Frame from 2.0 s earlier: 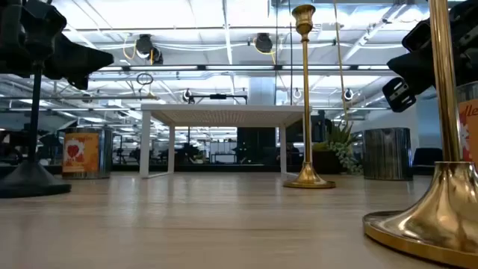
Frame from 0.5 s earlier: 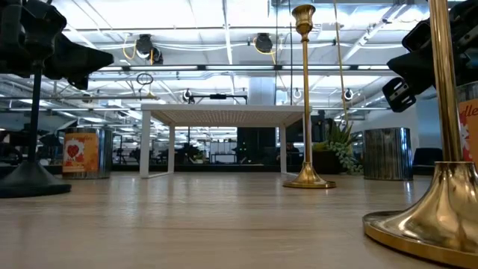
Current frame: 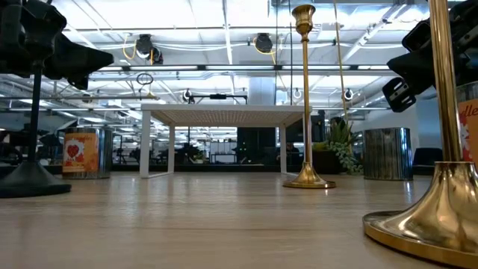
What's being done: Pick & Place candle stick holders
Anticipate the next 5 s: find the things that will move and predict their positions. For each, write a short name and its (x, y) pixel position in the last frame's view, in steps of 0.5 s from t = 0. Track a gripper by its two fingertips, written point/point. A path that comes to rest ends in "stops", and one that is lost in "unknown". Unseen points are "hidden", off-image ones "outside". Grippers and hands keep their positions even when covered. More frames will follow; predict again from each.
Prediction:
robot's left gripper: (113, 59)/(111, 58) (113, 59)/(111, 58) (113, 59)/(111, 58) (113, 59)/(111, 58) (113, 59)/(111, 58) (113, 59)/(111, 58) (114, 60)/(113, 58) (115, 63)/(113, 62) (117, 68)/(110, 62) (117, 56)/(110, 48) (114, 36)/(106, 26)
robot's right gripper: (392, 69)/(392, 69) (392, 69)/(392, 69) (392, 69)/(392, 69) (392, 69)/(392, 69) (392, 69)/(392, 69) (392, 70)/(392, 70) (392, 70)/(392, 70) (363, 70)/(363, 70) (356, 57)/(356, 58) (364, 25)/(355, 34) (349, 32)/(334, 47)

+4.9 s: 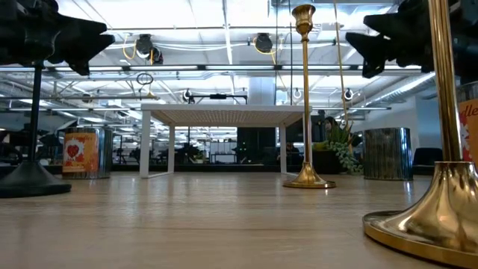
gold candlestick holder: (307, 97) (307, 97) (307, 97) (296, 52) (280, 30) (272, 48) (274, 70) (273, 72) (273, 72) (273, 72) (270, 68)
robot's left gripper: (114, 38)/(105, 28) (114, 36)/(106, 26) (115, 44)/(106, 35) (115, 49)/(106, 39) (115, 48)/(106, 38) (115, 48)/(106, 38) (115, 48)/(107, 38) (115, 48)/(107, 39) (112, 66)/(101, 58) (104, 63)/(88, 53) (93, 66)/(73, 54)
robot's right gripper: (363, 25)/(346, 41) (313, 51)/(301, 65) (287, 68)/(280, 78) (283, 42)/(282, 42) outside (268, 35)/(268, 35) (264, 58)/(264, 58) (263, 61)/(264, 62) (258, 59)/(263, 63) (263, 51)/(270, 56) (263, 51)/(270, 56)

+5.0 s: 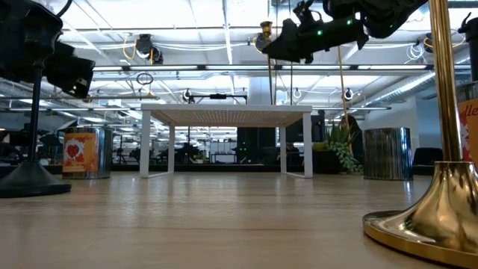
robot's left gripper: (91, 66)/(69, 54) (75, 94)/(49, 83) (49, 103)/(12, 89) (52, 92)/(14, 77) (53, 86)/(12, 75) (52, 88)/(12, 76) (54, 88)/(14, 75) (45, 118)/(6, 109) (63, 107)/(30, 96) (49, 94)/(11, 81) (62, 103)/(26, 95)
robot's right gripper: (263, 50)/(269, 55) (272, 26)/(276, 34) (275, 42)/(280, 48) (281, 84)/(288, 87) (272, 104)/(280, 106) (273, 111)/(281, 113) (274, 115)/(282, 116) (278, 92)/(285, 94) (279, 73)/(284, 77) (277, 69)/(282, 73) (277, 69)/(282, 73)

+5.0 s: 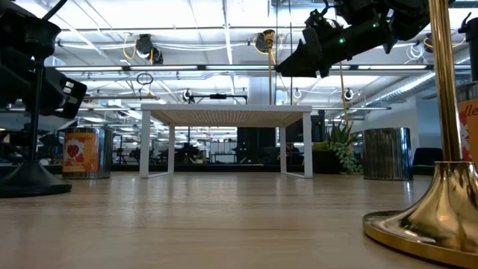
black candlestick holder: (35, 108) (96, 70) (157, 32) (208, 26) (229, 64) (229, 85) (226, 87) stops
robot's left gripper: (62, 103)/(26, 95) (55, 92)/(49, 91) (137, 15)/(136, 14) (221, 5)/(221, 4) (241, 62)/(241, 62) (233, 78)/(234, 78) (231, 82)/(233, 81) (228, 88)/(232, 86) (223, 80)/(230, 77) (191, 46)/(193, 40) outside
robot's right gripper: (277, 69)/(282, 73) (277, 69)/(282, 74) (274, 60)/(279, 66) (270, 50)/(274, 57) (270, 49)/(274, 56) (271, 52)/(274, 59) (271, 52)/(274, 59) (272, 52)/(274, 58) (292, 45)/(291, 51) (363, 31)/(338, 52) outside

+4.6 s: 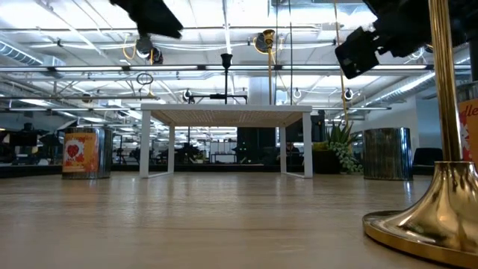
gold candlestick holder: (444, 64) (444, 64) (444, 64) (400, 67) (257, 30) (202, 17) (209, 26) (209, 27) (207, 25) (205, 23) (202, 27)
robot's left gripper: (181, 37)/(182, 30) outside outside outside outside (194, 34)/(184, 19) (215, 41)/(208, 22) (208, 53)/(207, 37) (223, 23)/(225, 5) (226, 21)/(226, 20) (223, 27)/(223, 27)
robot's right gripper: (375, 21)/(345, 46) outside/(357, 7) outside outside outside (188, 5)/(188, 6) (188, 12)/(189, 12) (188, 2)/(188, 2) outside outside outside/(194, 5)

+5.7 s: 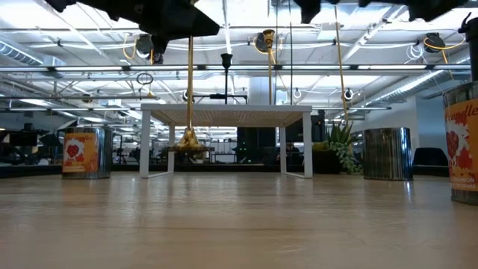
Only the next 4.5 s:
gold candlestick holder: (190, 69) (170, 10) (172, 40) (182, 62) (184, 72) stops
robot's left gripper: (217, 28)/(218, 28) outside (180, 13)/(180, 13) (196, 50)/(196, 50) (198, 57)/(198, 57) (198, 58)/(199, 57) (198, 58)/(199, 57) (195, 58)/(199, 54) (184, 44)/(187, 38) (146, 63)/(147, 55)
robot's right gripper: outside outside outside outside/(277, 5) outside/(276, 10) stops

